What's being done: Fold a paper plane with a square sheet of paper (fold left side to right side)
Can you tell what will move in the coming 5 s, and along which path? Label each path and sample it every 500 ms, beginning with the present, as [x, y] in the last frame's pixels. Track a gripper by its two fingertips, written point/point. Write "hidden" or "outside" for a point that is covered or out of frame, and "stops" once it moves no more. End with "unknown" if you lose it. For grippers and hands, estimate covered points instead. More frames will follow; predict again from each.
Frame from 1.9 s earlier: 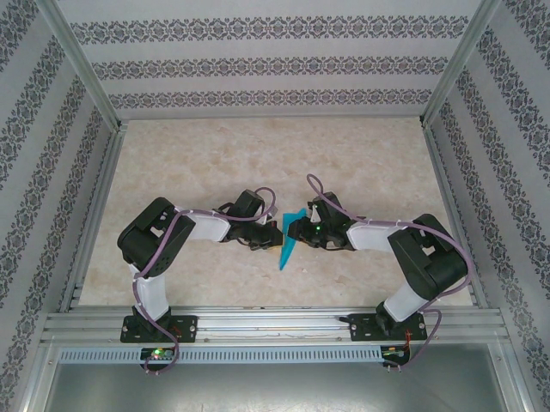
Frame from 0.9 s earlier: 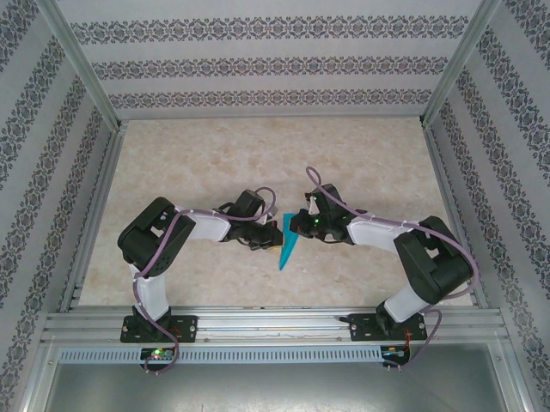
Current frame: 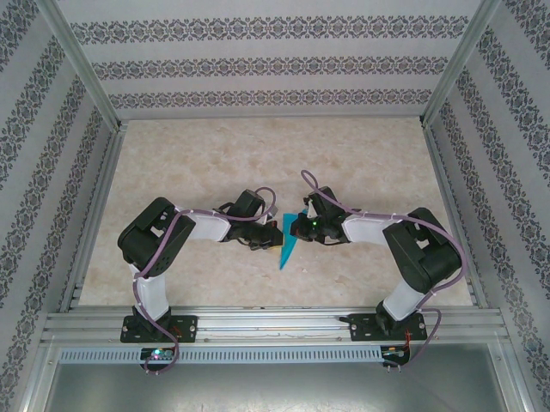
robot's left gripper: [284, 245]/[284, 245] [283, 245]/[284, 245] [280, 240]/[282, 240] [288, 247]/[288, 247] [290, 253]/[291, 253] [291, 255]/[292, 255] [288, 247]/[291, 246] [278, 244]/[282, 243] [280, 244]/[283, 243] [283, 244]/[284, 244] [287, 253]/[287, 253]

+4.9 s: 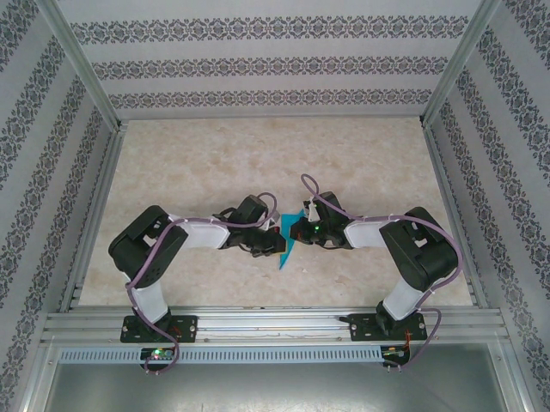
robot's right gripper: [290, 236]/[290, 236] [290, 236]/[290, 236] [293, 229]/[293, 229] [292, 222]/[292, 222] stops

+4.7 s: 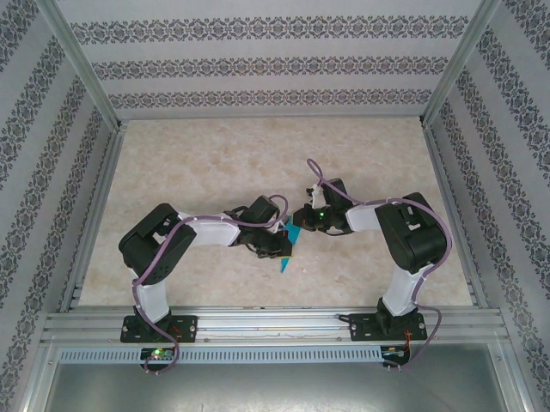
robot's right gripper: [292, 223]/[292, 223] [292, 223]/[292, 223] [292, 219]/[292, 219] [289, 235]/[289, 235] [293, 229]/[293, 229] [299, 220]/[299, 220] [312, 207]/[312, 207] [296, 227]/[296, 227] [287, 240]/[287, 240] stops

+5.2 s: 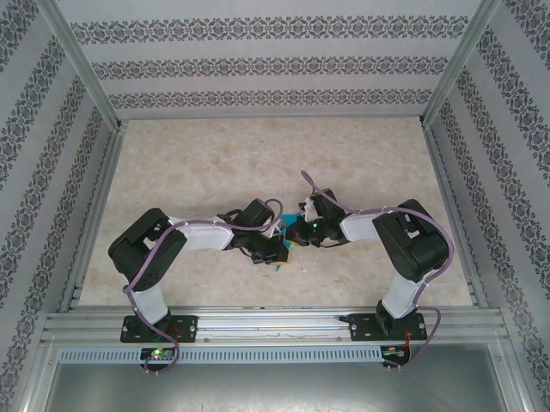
robot's left gripper: [287, 262]/[288, 262] [286, 265]/[286, 265] [285, 266]/[285, 265] [284, 266]/[285, 266] [281, 269]/[281, 269] [277, 273]/[277, 273] [280, 263]/[280, 263] [279, 259]/[279, 259] [279, 259]/[279, 259] [279, 259]/[279, 259] [289, 245]/[290, 245]

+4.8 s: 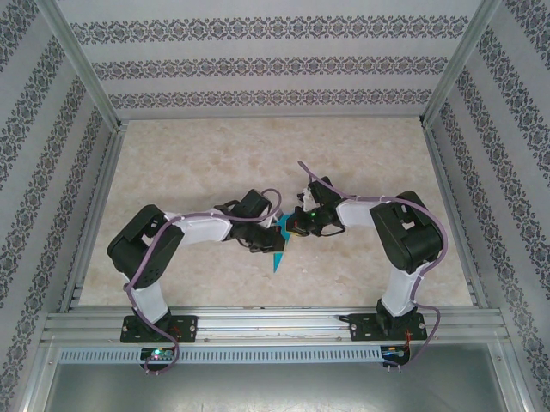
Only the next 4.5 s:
robot's left gripper: [284, 251]/[284, 251] [288, 250]/[288, 250] [285, 253]/[285, 253] [278, 268]/[279, 268] [277, 273]/[277, 273] [275, 276]/[275, 276] [273, 278]/[274, 278] [271, 250]/[274, 250] [282, 250]/[282, 250] [280, 251]/[280, 251]
robot's right gripper: [286, 231]/[286, 231] [286, 231]/[286, 231] [285, 232]/[285, 232] [285, 233]/[285, 233] [285, 234]/[285, 234] [284, 234]/[285, 234] [284, 234]/[284, 234] [284, 234]/[284, 234] [284, 234]/[284, 234] [285, 218]/[285, 218]

